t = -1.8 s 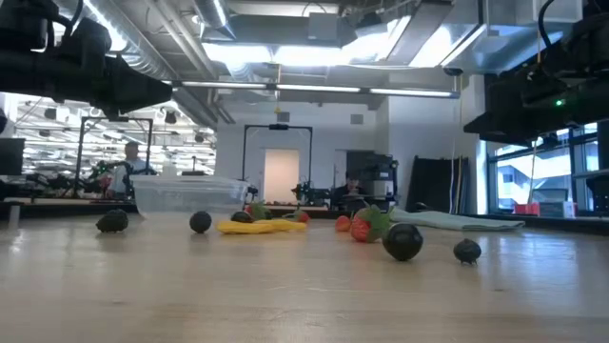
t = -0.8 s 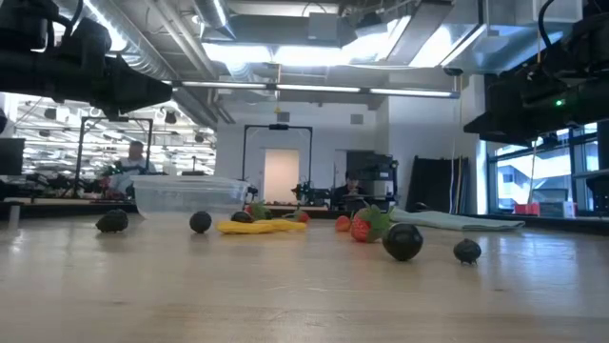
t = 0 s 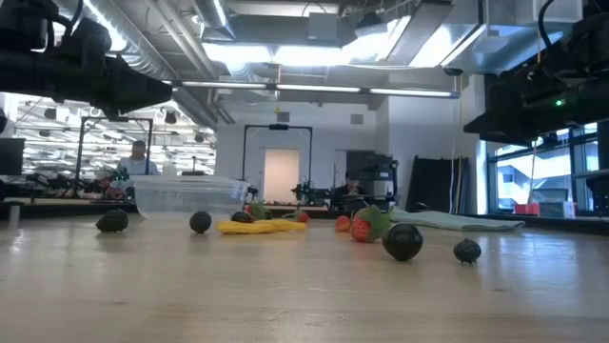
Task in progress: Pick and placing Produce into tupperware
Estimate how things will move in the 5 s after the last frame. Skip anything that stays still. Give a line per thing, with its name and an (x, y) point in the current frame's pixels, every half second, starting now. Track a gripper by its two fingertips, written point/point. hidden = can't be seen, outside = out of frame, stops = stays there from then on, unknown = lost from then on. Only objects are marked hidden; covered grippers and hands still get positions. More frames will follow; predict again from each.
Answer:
robot's right gripper: (462, 130)/(477, 137) (462, 130)/(477, 137) (462, 130)/(477, 137) (462, 129)/(477, 137) (461, 128)/(474, 137) (454, 122)/(465, 136) (454, 71)/(457, 95) (456, 31)/(452, 56) (526, 70)/(519, 99) (540, 125)/(559, 143) (528, 129)/(548, 147)

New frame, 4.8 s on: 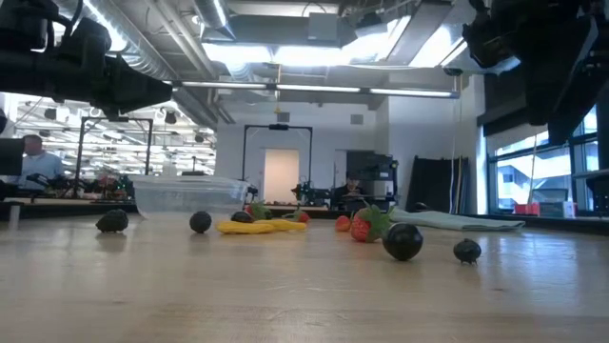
robot's left gripper: (172, 98)/(173, 92) (172, 98)/(173, 91) (172, 93)/(172, 82) (166, 63)/(151, 48) (159, 72)/(142, 36) (151, 118)/(122, 96) (133, 159)/(109, 145) (130, 164)/(107, 155) (124, 196)/(104, 193) (130, 212)/(111, 213) (130, 221)/(114, 221)
robot's right gripper: (535, 128)/(554, 147) (526, 128)/(546, 147) (461, 129)/(490, 143) (428, 137)/(455, 147) (429, 140)/(448, 146) (411, 130)/(425, 139) (425, 115)/(421, 131) (413, 92)/(405, 111) (400, 91)/(398, 107) stops

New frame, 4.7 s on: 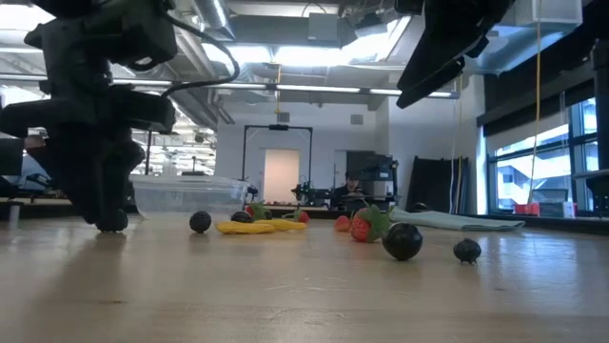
oblong blackberry: (112, 221) (115, 221) (114, 221) (123, 210) (161, 169) (201, 131) (201, 152) (200, 183) (193, 212) stops
robot's left gripper: (119, 220)/(99, 221) (121, 237)/(103, 242) (110, 236)/(95, 239) (113, 235)/(106, 237) (183, 166)/(180, 166) (198, 137)/(199, 138) (201, 151)/(205, 151) (199, 185)/(204, 186) (207, 172)/(212, 172) (223, 101)/(220, 92) (210, 115)/(195, 94)
robot's right gripper: (399, 91)/(398, 107) (399, 92)/(398, 108) (398, 92)/(398, 108) (398, 92)/(398, 108) (398, 92)/(398, 108) (398, 92)/(398, 108) (388, 92)/(391, 108) (385, 91)/(390, 108) stops

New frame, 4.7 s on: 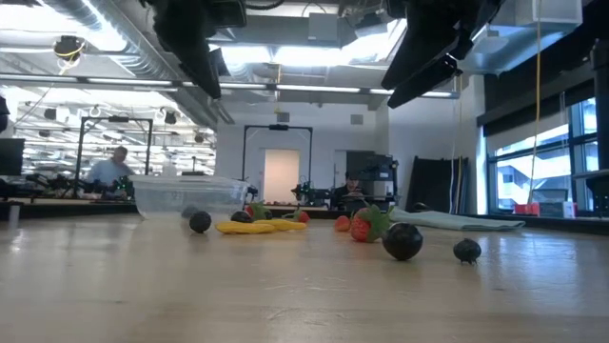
round blackberry: (200, 222) (200, 222) (200, 222) (199, 222) (198, 222) (196, 222) (189, 212) (183, 159) (199, 135) (205, 169) (209, 200)
robot's left gripper: (216, 97)/(209, 84) (207, 120)/(191, 98) (209, 185)/(185, 185) (211, 214)/(189, 218) (212, 218)/(190, 220) (203, 234)/(181, 237) (191, 234)/(180, 235) (196, 152)/(192, 153) (198, 137)/(201, 138) (205, 177)/(209, 179) (208, 198)/(213, 201)
robot's right gripper: (383, 89)/(388, 107) (382, 88)/(387, 106) (380, 87)/(386, 105) (380, 87)/(387, 105) (380, 87)/(387, 106) (380, 86)/(386, 105) (380, 86)/(386, 105) (379, 86)/(385, 105) (373, 85)/(381, 104) stops

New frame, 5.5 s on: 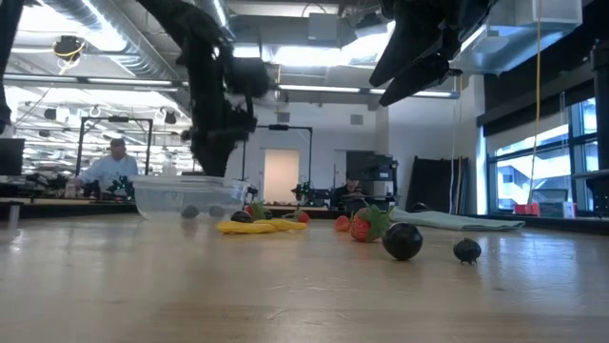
dark purple grape: (242, 219) (242, 219) (242, 219) (242, 219) (242, 219) (242, 219) (240, 219) (237, 219) (232, 219) (222, 207) (223, 161)
yellow baby corn: (245, 228) (245, 228) (245, 228) (245, 228) (244, 228) (243, 228) (243, 228) (243, 228) (238, 228) (221, 231) (221, 231)
robot's left gripper: (215, 180)/(220, 182) (252, 88)/(253, 78) (251, 102)/(246, 85) (242, 189)/(228, 192) (253, 208)/(232, 214) (249, 226)/(226, 232) (238, 230)/(219, 233) (236, 231)/(225, 233) (235, 229)/(226, 230) (225, 222)/(215, 223) (233, 149)/(230, 149)
robot's right gripper: (371, 86)/(380, 105) (364, 78)/(374, 99) stops

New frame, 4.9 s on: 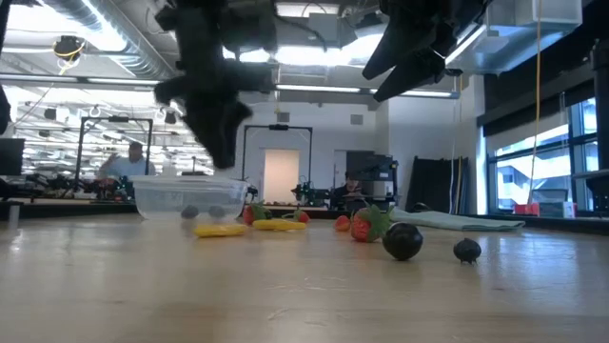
dark purple grape: (225, 161) (216, 159) (208, 166) (227, 212) stops
yellow baby corn: (221, 231) (221, 231) (221, 231) (221, 231) (221, 231) (221, 231) (221, 231) (221, 230) (221, 230) (221, 230) (218, 183)
robot's left gripper: (229, 165)/(224, 165) (215, 142)/(219, 144) (206, 166)/(211, 169) (217, 152)/(224, 152) (216, 121)/(220, 113) (235, 152)/(242, 147) (236, 161)/(248, 152) (218, 178)/(235, 172) (210, 234)/(224, 236) (205, 243)/(209, 245) (208, 194)/(208, 194)
robot's right gripper: (365, 79)/(375, 100) (362, 75)/(372, 98) (361, 74)/(372, 98) (361, 75)/(372, 98) (362, 76)/(373, 98) (362, 75)/(371, 97) (369, 80)/(376, 101) (377, 88)/(383, 106) stops

